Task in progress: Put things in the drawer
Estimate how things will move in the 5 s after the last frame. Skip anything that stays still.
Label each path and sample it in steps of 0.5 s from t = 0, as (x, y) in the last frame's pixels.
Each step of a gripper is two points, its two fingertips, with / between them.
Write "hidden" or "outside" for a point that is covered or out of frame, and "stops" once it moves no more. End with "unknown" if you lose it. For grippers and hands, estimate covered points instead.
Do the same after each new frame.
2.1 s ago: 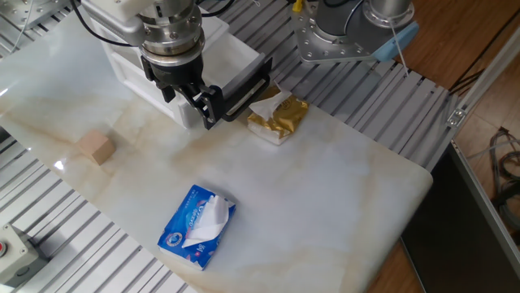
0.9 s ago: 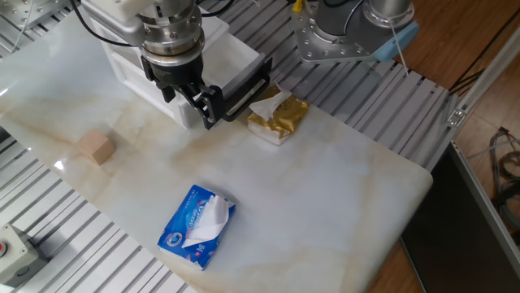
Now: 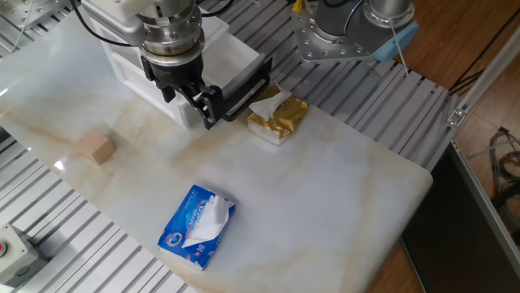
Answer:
gripper: (209, 121)/(173, 97) (190, 114)/(190, 114) (173, 125)/(172, 124) (176, 123)/(176, 122) (189, 114)/(189, 113) (185, 113)/(184, 113) (179, 121)/(179, 120) (174, 124)/(174, 123) (173, 124)/(173, 124) (171, 123)/(171, 122) (182, 123)/(182, 122)

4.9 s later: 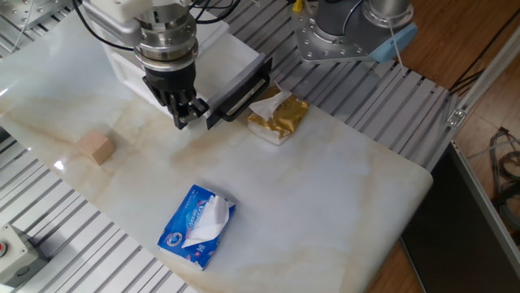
gripper: (182, 123)/(181, 123) (174, 122)/(174, 122) (175, 125)/(175, 124) (168, 120)/(168, 120) (149, 124)/(148, 124) (149, 127)/(148, 126) (144, 124)/(143, 124) (123, 126)/(123, 126) (85, 130)/(85, 129) (68, 133)/(68, 133) (69, 139)/(69, 139)

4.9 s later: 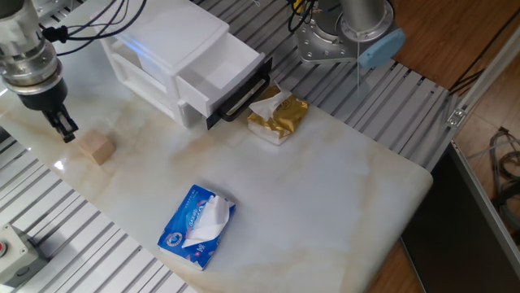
gripper: (68, 138)/(68, 138) (72, 140)/(72, 140) (79, 137)/(79, 137) (83, 138)/(79, 133) (82, 140)/(74, 132) (87, 140)/(74, 130) (92, 142)/(74, 129) (97, 144)/(76, 131) (100, 144)/(76, 132) (100, 148)/(76, 135) (100, 151)/(78, 138)

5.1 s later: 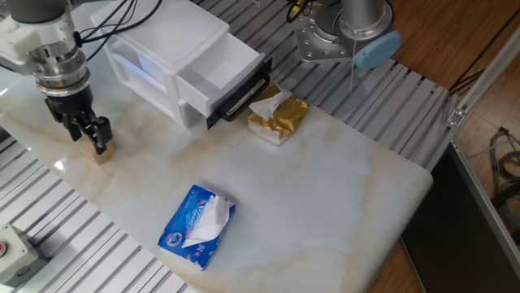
wooden block: (97, 147) (97, 147) (97, 148) (102, 141) (93, 131) (91, 122) (104, 114) (123, 109) (127, 111) (123, 115) (149, 90)
gripper: (100, 151)/(78, 139) (100, 153)/(79, 141) (96, 154)/(84, 147) (97, 143)/(96, 143) (90, 135)/(90, 134) (80, 124)/(79, 124) (90, 114)/(90, 114) (111, 108)/(110, 108) (120, 109)/(120, 109) (117, 115)/(116, 115) (137, 95)/(137, 94)

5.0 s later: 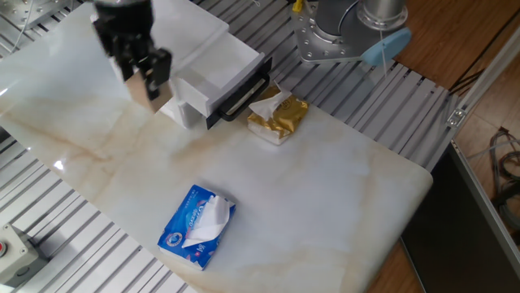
wooden block: (149, 90) (165, 81) (182, 72) (190, 68) (193, 67) (201, 62) (204, 61) (206, 63) (209, 68) (212, 71) (214, 72)
gripper: (143, 88)/(143, 88) (167, 68)/(166, 68) (181, 65)/(181, 65) (185, 67)/(184, 66) (188, 66)/(187, 65) (197, 60)/(197, 60) (199, 60)/(199, 59) (202, 63)/(201, 63) (206, 68)/(205, 67) (209, 72)/(209, 72) (211, 73)/(210, 73)

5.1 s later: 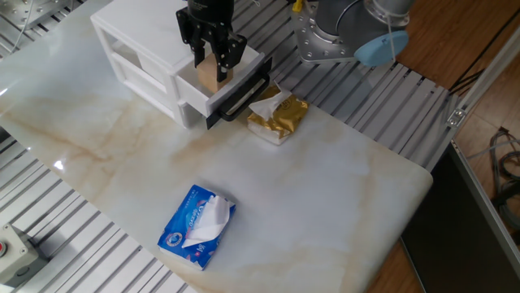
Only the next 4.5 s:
wooden block: (214, 72) (219, 72) (220, 72) (220, 72) (220, 72) (218, 72) (215, 72) (215, 72) (217, 76) (220, 86)
gripper: (212, 73)/(211, 73) (216, 72)/(216, 72) (219, 74)/(215, 71) (221, 75)/(214, 71) (222, 76)/(213, 72) (221, 77)/(208, 70) (221, 77)/(205, 69) stops

